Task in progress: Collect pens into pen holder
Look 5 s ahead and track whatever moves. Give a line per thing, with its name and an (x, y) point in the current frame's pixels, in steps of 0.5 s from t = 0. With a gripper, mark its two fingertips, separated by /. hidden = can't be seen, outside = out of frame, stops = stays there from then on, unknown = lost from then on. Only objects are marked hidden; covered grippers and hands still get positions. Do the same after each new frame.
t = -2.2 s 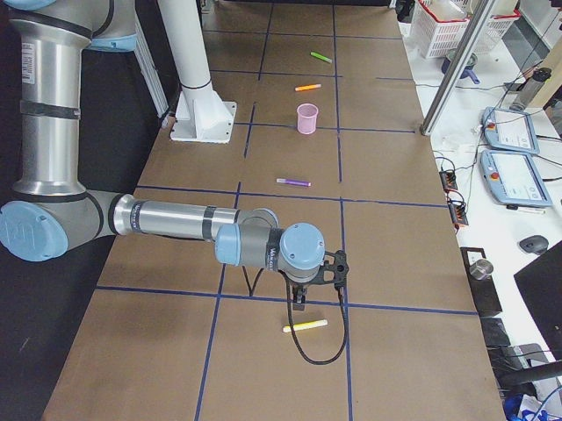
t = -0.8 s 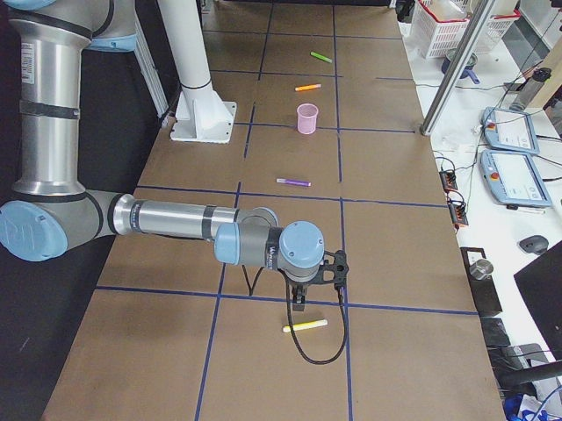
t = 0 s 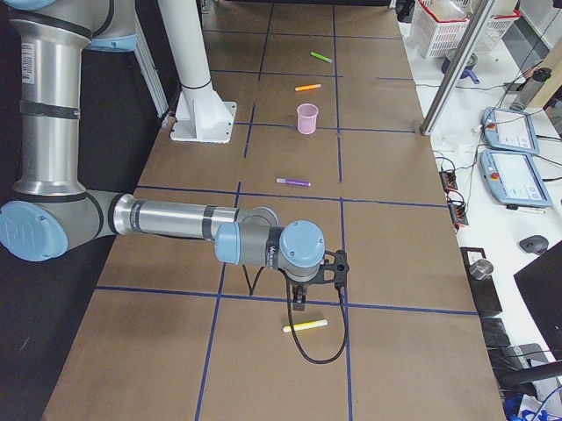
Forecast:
green pen: (321, 57) (321, 57) (321, 57) (321, 57) (321, 57) (321, 57) (321, 57) (321, 57) (324, 55) (326, 54) (336, 53)
robot's left gripper: outside (325, 4)/(321, 10) (326, 20)/(320, 26) (327, 37)/(322, 44) (331, 46)/(326, 53) (329, 51)/(324, 58) (326, 55)/(321, 62) (325, 57)/(321, 63) (324, 59)/(321, 62) (327, 57)/(326, 59) (339, 52)/(338, 53)
robot's right gripper: (301, 267)/(300, 300) (303, 266)/(301, 298) (310, 261)/(310, 294) (310, 271)/(312, 304) (311, 277)/(313, 310) stops

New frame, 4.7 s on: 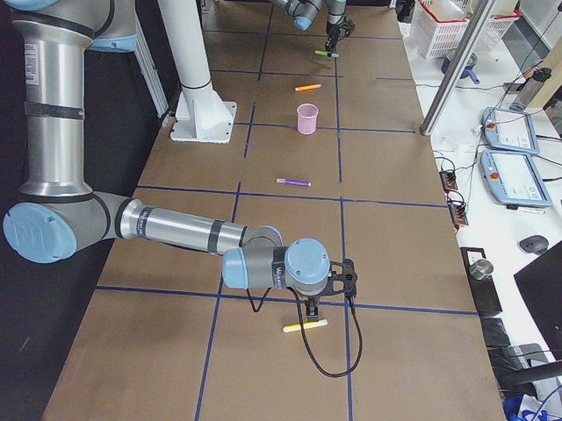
green pen: (327, 54) (342, 52) (348, 55) (335, 68) (322, 81) (317, 96) (312, 110) (310, 116) stops
robot's left gripper: (330, 56)/(328, 57) (348, 49)/(346, 51) (356, 53)/(354, 55) (341, 66)/(339, 67) (327, 79)/(325, 80) (320, 92)/(318, 93) (320, 101)/(317, 102) (319, 102)/(315, 103) (322, 97)/(311, 102) (332, 82)/(320, 90) (335, 64)/(325, 72)
robot's right gripper: (312, 277)/(313, 310) (311, 277)/(313, 310) (311, 277)/(312, 310) (310, 277)/(312, 310) (310, 275)/(312, 308) (310, 275)/(311, 307) (309, 275)/(311, 307) (309, 273)/(310, 305) (308, 273)/(310, 305) (307, 275)/(309, 307) (305, 290)/(311, 321)

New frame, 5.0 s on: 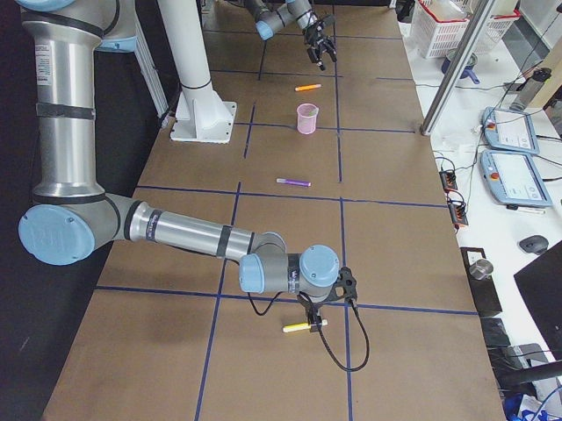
yellow pen: (305, 325) (305, 325) (305, 325) (305, 325) (305, 325) (305, 325) (305, 325) (322, 286) (340, 245) (358, 204) (353, 149)
robot's left gripper: (335, 63)/(325, 71) (335, 49)/(326, 56) (334, 49)/(325, 55) (334, 49)/(325, 55) (334, 49)/(325, 55) (334, 48)/(324, 55) (333, 48)/(324, 55) (333, 48)/(324, 55) (329, 51)/(320, 58) (323, 51)/(317, 61) (318, 55)/(317, 65)
robot's right gripper: (306, 291)/(311, 322) (313, 313)/(321, 344) (316, 305)/(324, 334) (314, 306)/(322, 334) (312, 308)/(320, 336) (311, 309)/(319, 333) (314, 318)/(316, 325) (320, 309)/(322, 314) (349, 261)/(352, 266) (367, 199)/(369, 203) (363, 137)/(365, 141)

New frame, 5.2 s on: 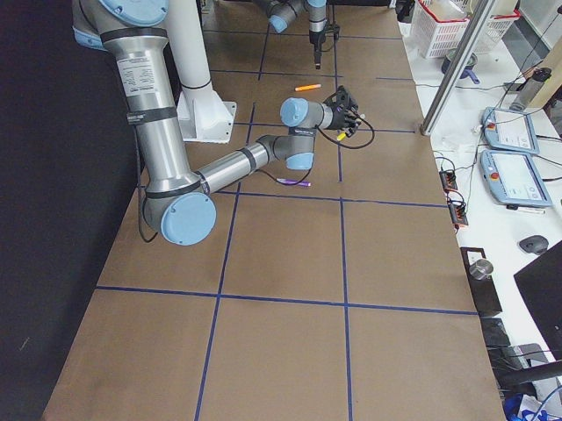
yellow pen: (351, 127) (333, 93) (322, 96) (316, 101) (313, 106) (311, 111) (310, 116) stops
robot's left gripper: (318, 59)/(318, 69) (318, 66)/(318, 76) (318, 67)/(318, 78) (318, 67)/(318, 78) (318, 68)/(318, 78) (318, 68)/(318, 78) (315, 72)/(316, 83) (310, 77)/(312, 88) (310, 81)/(313, 92) stops
robot's right gripper: (358, 121)/(360, 125) (340, 89)/(342, 92) (326, 87)/(327, 90) (319, 94)/(320, 96) (317, 97)/(319, 101) (312, 91)/(320, 104) (318, 88)/(327, 102) (323, 107)/(330, 121) (323, 111)/(329, 126) stops

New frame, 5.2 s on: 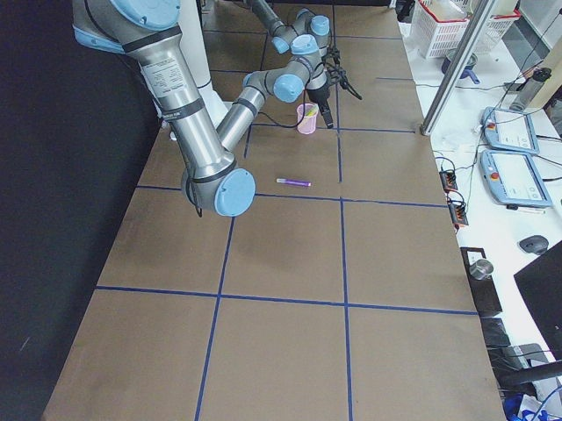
robot's left gripper: (314, 81)/(317, 91) (315, 83)/(317, 90) (314, 85)/(315, 90) (314, 87)/(315, 89) (317, 83)/(317, 85) (329, 70)/(329, 72) (341, 59)/(340, 60) (335, 72)/(334, 73) (324, 84)/(322, 84) (323, 95)/(321, 96) (323, 97)/(315, 100)
robot's right gripper: (325, 112)/(330, 127) (325, 112)/(331, 127) (325, 113)/(331, 128) (325, 113)/(331, 128) (326, 113)/(332, 128) (326, 124)/(330, 140) (326, 136)/(326, 153) (324, 147)/(323, 166) stops

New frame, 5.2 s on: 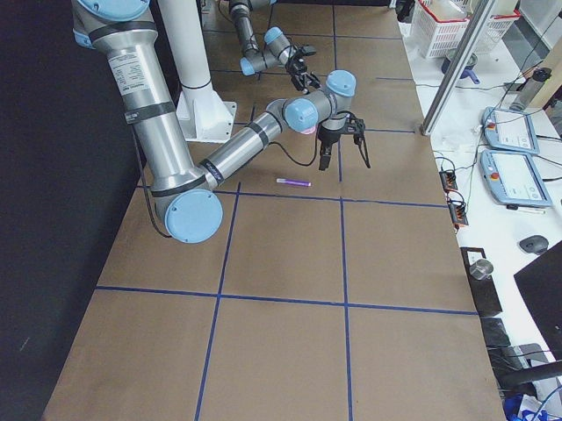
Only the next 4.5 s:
purple pen: (293, 182) (293, 182) (293, 182) (293, 182) (293, 182) (293, 182) (293, 182) (296, 172) (307, 138) (317, 105)
robot's left gripper: (323, 95)/(312, 98) (329, 85)/(318, 88) (346, 61)/(336, 66) (351, 38)/(341, 43) (349, 34)/(339, 39) (349, 34)/(339, 39) (347, 34)/(337, 38) (347, 33)/(337, 38) (348, 31)/(338, 36) (350, 27)/(341, 33)
robot's right gripper: (323, 150)/(321, 169) (318, 154)/(317, 173) (312, 162)/(312, 180) (309, 170)/(308, 187) (307, 171)/(305, 188) (305, 171)/(303, 188) (303, 177)/(302, 188) (302, 182)/(302, 185) (307, 162)/(307, 165) (325, 106)/(326, 110)

